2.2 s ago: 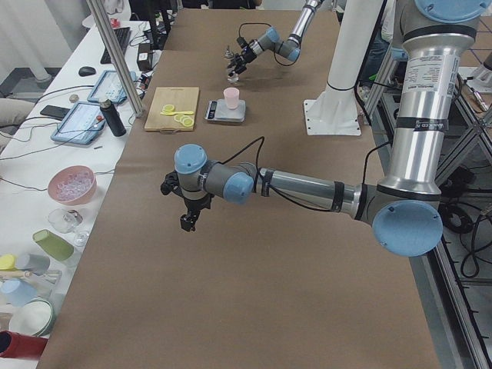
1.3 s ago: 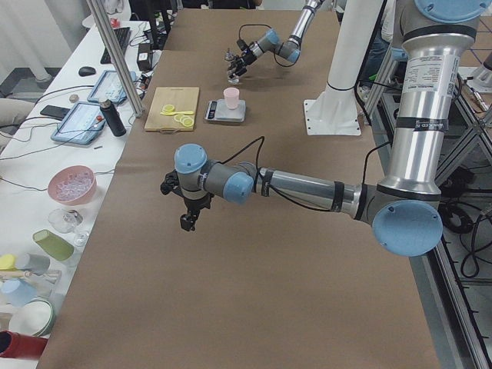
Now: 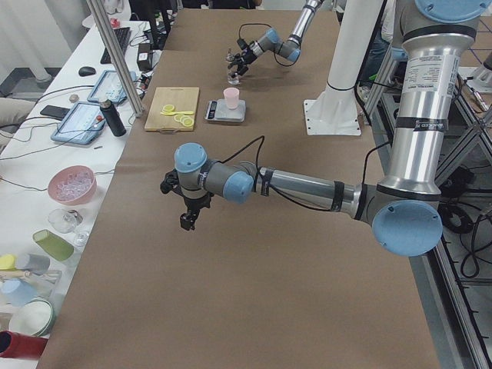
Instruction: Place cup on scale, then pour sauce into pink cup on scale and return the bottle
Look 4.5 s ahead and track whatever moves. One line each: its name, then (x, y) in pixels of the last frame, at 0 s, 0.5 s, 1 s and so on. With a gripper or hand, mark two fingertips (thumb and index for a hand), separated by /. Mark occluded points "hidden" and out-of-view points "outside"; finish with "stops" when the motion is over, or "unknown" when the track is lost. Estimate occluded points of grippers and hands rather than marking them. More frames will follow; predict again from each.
hand on the left: outside outside outside outside (58, 48)/(57, 42) (66, 47)/(66, 41) (75, 45)/(76, 38) outside outside (75, 45)/(75, 40)
robot's left gripper: (192, 228)/(207, 208) (192, 228)/(207, 208) (192, 228)/(207, 208) (192, 228)/(207, 208) (192, 228)/(207, 208) (193, 228)/(207, 208) (194, 229)/(207, 207) (196, 244)/(207, 220) (197, 256)/(207, 230) (196, 258)/(205, 231)
robot's right gripper: (231, 76)/(227, 68) (234, 74)/(230, 65) (242, 70)/(237, 62) (248, 60)/(243, 53) (238, 45)/(235, 38) (225, 32)/(223, 27) (223, 22)/(223, 16) (230, 18)/(230, 11) (236, 14)/(235, 7) (236, 13)/(235, 6)

